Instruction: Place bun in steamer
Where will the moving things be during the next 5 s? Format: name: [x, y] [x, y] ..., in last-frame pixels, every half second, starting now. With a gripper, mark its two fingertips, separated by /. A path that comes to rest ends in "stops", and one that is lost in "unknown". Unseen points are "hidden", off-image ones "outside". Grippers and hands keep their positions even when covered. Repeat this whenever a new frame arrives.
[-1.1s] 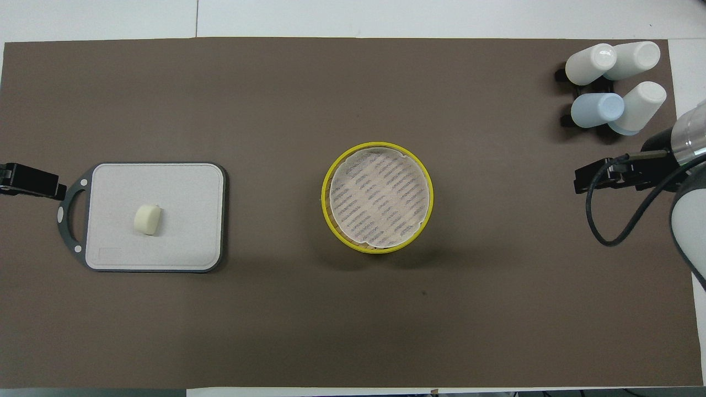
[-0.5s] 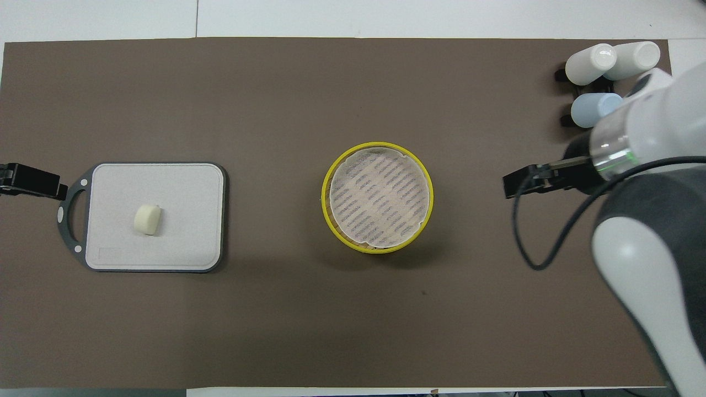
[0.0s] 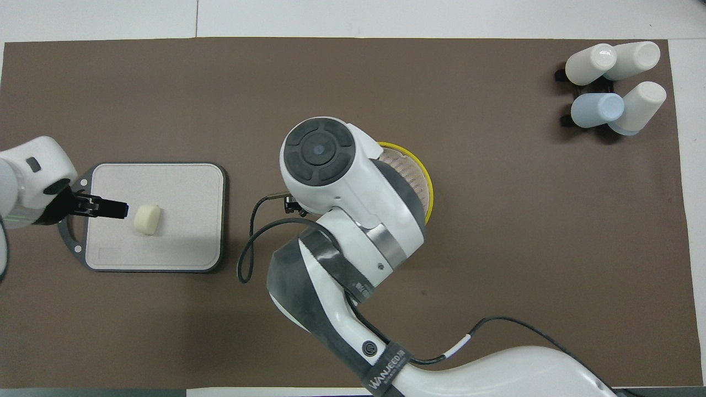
white bun: [148, 219] [148, 219] [148, 219] [155, 211] [196, 164] hidden hidden hidden [365, 210] hidden hidden
yellow-rimmed woven steamer lid: [377, 197] [377, 197] [379, 197] [444, 176] [600, 150] [620, 136] [616, 139] [610, 140] [527, 158] [398, 188] [381, 195]
robot's left gripper: [122, 209]/[75, 203] [161, 224]/[122, 216] [164, 222]/[133, 215] [153, 218]/[143, 216] [221, 155]/[210, 157] [357, 196]/[347, 198] [373, 208]/[356, 211] [359, 192]/[319, 200] [180, 164]/[128, 174] [90, 172]/[34, 179] [72, 183]/[14, 186]
robot's right gripper: [355, 202]/[309, 207] [351, 203]/[309, 208] [338, 206]/[322, 208] [385, 180]/[381, 181] [550, 176]/[546, 178] [555, 181]/[551, 183] [567, 177]/[563, 179] [565, 177]/[561, 180] [469, 173]/[465, 175] [337, 208]/[333, 209] [332, 207]/[328, 207]

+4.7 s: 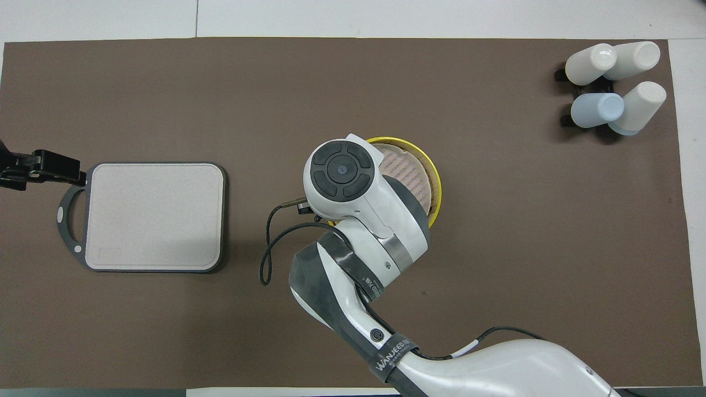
robot's left gripper: [79, 179]/[23, 183] [68, 185]/[9, 188] [64, 191]/[5, 191] [65, 191]/[6, 191] [67, 191]/[8, 191] [68, 194]/[9, 193] [66, 196]/[7, 195] stops
robot's right gripper: [335, 205]/[331, 205] [327, 209]/[323, 210] [326, 207]/[320, 208] [368, 177]/[327, 181] [545, 186]/[488, 187] [580, 185]/[525, 193] [580, 181]/[526, 191] [597, 183]/[540, 191] [628, 180]/[571, 184] [632, 174]/[574, 177] [667, 172]/[608, 170]

